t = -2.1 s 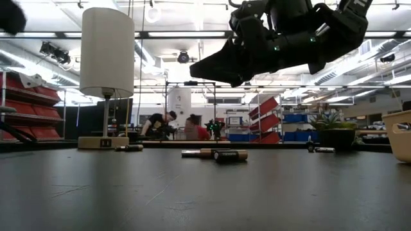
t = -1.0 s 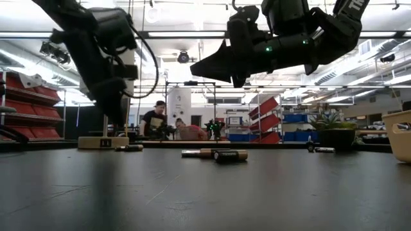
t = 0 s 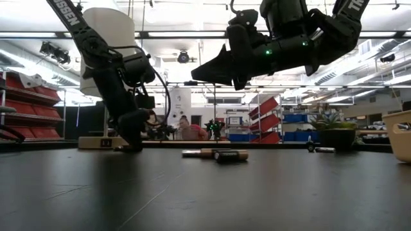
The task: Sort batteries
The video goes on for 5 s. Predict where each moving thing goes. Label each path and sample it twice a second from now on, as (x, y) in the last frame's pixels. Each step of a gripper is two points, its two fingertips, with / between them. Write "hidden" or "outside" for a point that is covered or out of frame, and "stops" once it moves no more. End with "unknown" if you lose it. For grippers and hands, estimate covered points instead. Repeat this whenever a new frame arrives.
black and copper battery: (133, 148) (136, 148) (171, 93) (201, 37) (198, 38) (238, 63) hidden hidden hidden hidden hidden
black and silver battery: (121, 149) (123, 149) (129, 149) (137, 149) (144, 149) (152, 150) (161, 151) (171, 151) (180, 151) (191, 151) (194, 151)
left gripper: (135, 151)/(139, 149) (139, 151)/(143, 149) (176, 93)/(178, 90) (207, 33)/(209, 28) (206, 37)/(208, 32) (212, 56)/(214, 48) (213, 61)/(215, 52) (213, 62)/(215, 53) (213, 62)/(214, 53) (211, 67)/(212, 59) (209, 72)/(209, 63)
right gripper: (193, 79)/(191, 71) (193, 79)/(191, 71) (194, 84)/(194, 78) (196, 58)/(191, 48) (193, 52)/(192, 38) (235, 68)/(235, 60) (291, 90)/(292, 85) (347, 112)/(350, 108) (403, 133)/(407, 132) (385, 86)/(389, 82) (320, 114)/(327, 112)

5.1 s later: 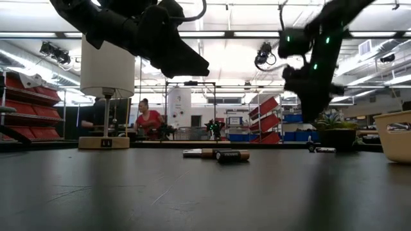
dark battery: (311, 148) (311, 148) (311, 148) (308, 148) (296, 134) (266, 85) (260, 45) (344, 60) hidden hidden hidden
left gripper: (208, 73)/(208, 64) (205, 79)/(207, 66) (204, 80)/(204, 73) (205, 80)/(204, 74) (207, 76)/(205, 69) (215, 56)/(214, 46) (217, 48)/(219, 35) (216, 51)/(217, 39) (215, 54)/(216, 41) stops
right gripper: (305, 123)/(313, 122) (299, 137)/(316, 135) (302, 146)/(317, 145) (301, 151)/(312, 150) (291, 136)/(300, 135) (260, 87)/(259, 81) (253, 46)/(253, 39) (338, 64)/(344, 60) outside outside outside

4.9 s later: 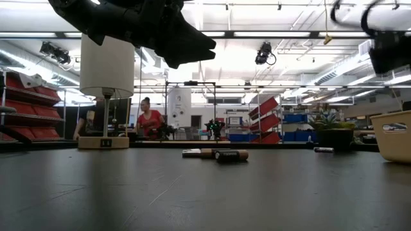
left gripper: (215, 56)/(216, 44) (215, 56)/(216, 44) (214, 57)/(214, 47) (211, 65)/(208, 57) (210, 67)/(207, 60) (209, 69)/(205, 61) (208, 70)/(203, 62) stops
right gripper: outside (376, 96)/(387, 96) outside outside outside outside outside (310, 147)/(330, 146) (310, 148)/(330, 148) (308, 148)/(329, 148) (312, 150)/(331, 149)

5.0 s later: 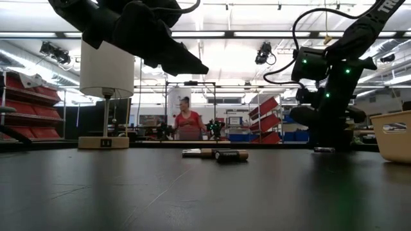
black and silver battery: (324, 150) (324, 150) (314, 143) (272, 107) (247, 62) (226, 29) (214, 20) (217, 17) (218, 24) (219, 27) (213, 32)
left gripper: (207, 72)/(201, 64) (208, 71)/(201, 64) (209, 69)/(203, 61) (211, 65)/(207, 55) (216, 48)/(214, 32) (218, 31)/(220, 12) (215, 22)/(221, 5) (215, 14)/(222, 2) (215, 22)/(222, 11) (216, 24)/(222, 17) (212, 29)/(216, 22)
right gripper: (312, 150)/(331, 149) (313, 151)/(330, 150) (307, 145)/(314, 143) (268, 109)/(271, 104) (244, 64)/(244, 58) (225, 29)/(222, 23) (214, 19)/(211, 13) (217, 17)/(213, 11) (218, 24)/(216, 12) (222, 27)/(216, 9) (248, 58)/(246, 44)

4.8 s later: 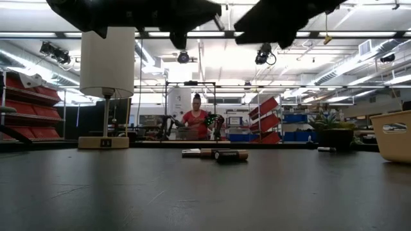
black and silver battery: (218, 21) (205, 48) (74, 65) hidden hidden hidden hidden hidden hidden hidden hidden
left gripper: (215, 18)/(221, 10) (207, 46)/(209, 40) (68, 69)/(78, 64) outside outside outside outside (86, 79)/(89, 76) (131, 103)/(135, 99) (187, 133)/(193, 128) (186, 143)/(192, 139)
right gripper: (236, 42)/(234, 26) (267, 81)/(263, 73) (241, 85)/(236, 78) (240, 84)/(235, 78) (239, 83)/(234, 77) (238, 83)/(234, 76) (238, 83)/(233, 77) (240, 89)/(235, 81) (243, 87)/(238, 80) (246, 83)/(242, 78) (249, 85)/(244, 79)

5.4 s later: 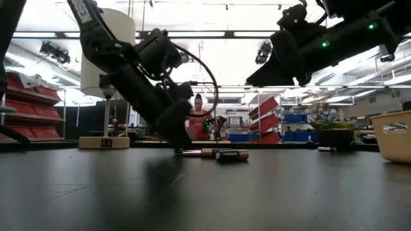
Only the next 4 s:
black and silver battery: (184, 151) (130, 60) hidden hidden hidden hidden hidden hidden hidden
left gripper: (186, 151)/(191, 148) (128, 65)/(134, 61) outside outside outside outside outside (130, 88)/(134, 85) (180, 108)/(184, 104)
right gripper: (251, 86)/(246, 80) (250, 83)/(245, 78) (247, 80)/(242, 74) (244, 79)/(240, 74) (243, 80)/(238, 74) (242, 79)/(237, 73) (241, 77)/(236, 71) (240, 75)/(235, 69) (237, 72)/(233, 65)

